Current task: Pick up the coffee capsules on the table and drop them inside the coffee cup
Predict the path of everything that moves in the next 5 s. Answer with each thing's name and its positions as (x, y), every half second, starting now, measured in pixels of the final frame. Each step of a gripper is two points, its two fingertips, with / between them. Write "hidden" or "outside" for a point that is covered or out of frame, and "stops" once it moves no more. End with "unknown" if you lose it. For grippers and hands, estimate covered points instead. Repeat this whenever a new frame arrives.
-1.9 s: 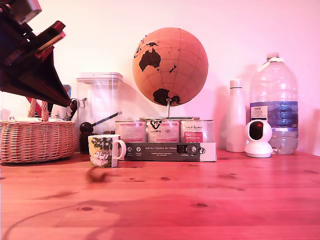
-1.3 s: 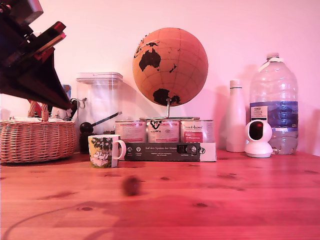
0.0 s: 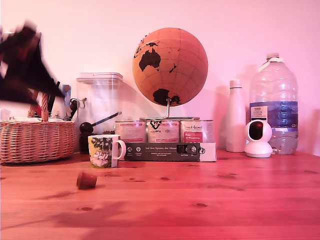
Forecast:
brown coffee capsule: (86, 181) (111, 187) (127, 180) (143, 173) (112, 172) (93, 175) (86, 180) (86, 182) (86, 184) stops
gripper: (34, 111)/(59, 103) (34, 125)/(57, 123) (41, 131)/(64, 131) (61, 142)/(81, 142) (59, 148)/(79, 146) (59, 154)/(81, 152) (72, 159)/(93, 159) (92, 173)/(110, 172) (91, 186)/(109, 186) (91, 187)/(105, 188) (91, 189)/(99, 189)

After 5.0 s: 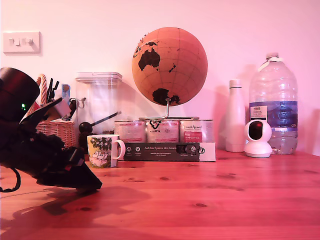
brown coffee capsule: (87, 185) (80, 153) (73, 121) (66, 89) (64, 89) (75, 71) (86, 76) (93, 89) (97, 104) (102, 118) hidden
gripper: (91, 189)/(99, 189) (86, 165)/(93, 164) (66, 135)/(76, 134) (67, 97)/(76, 94) (65, 95)/(75, 93) (76, 68)/(84, 65) (89, 84)/(97, 82) (99, 98)/(107, 96) (103, 114)/(111, 112) (103, 128)/(111, 127) (98, 132)/(111, 129)

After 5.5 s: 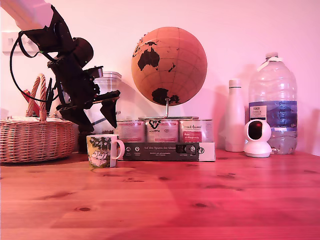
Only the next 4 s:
gripper: (94, 132)/(116, 128) (100, 129)/(107, 127) (99, 86)/(99, 86) (93, 67)/(93, 67) (91, 64)/(92, 64) (89, 80)/(90, 80) (74, 101)/(74, 100) (41, 103)/(41, 103) (8, 105)/(8, 105)

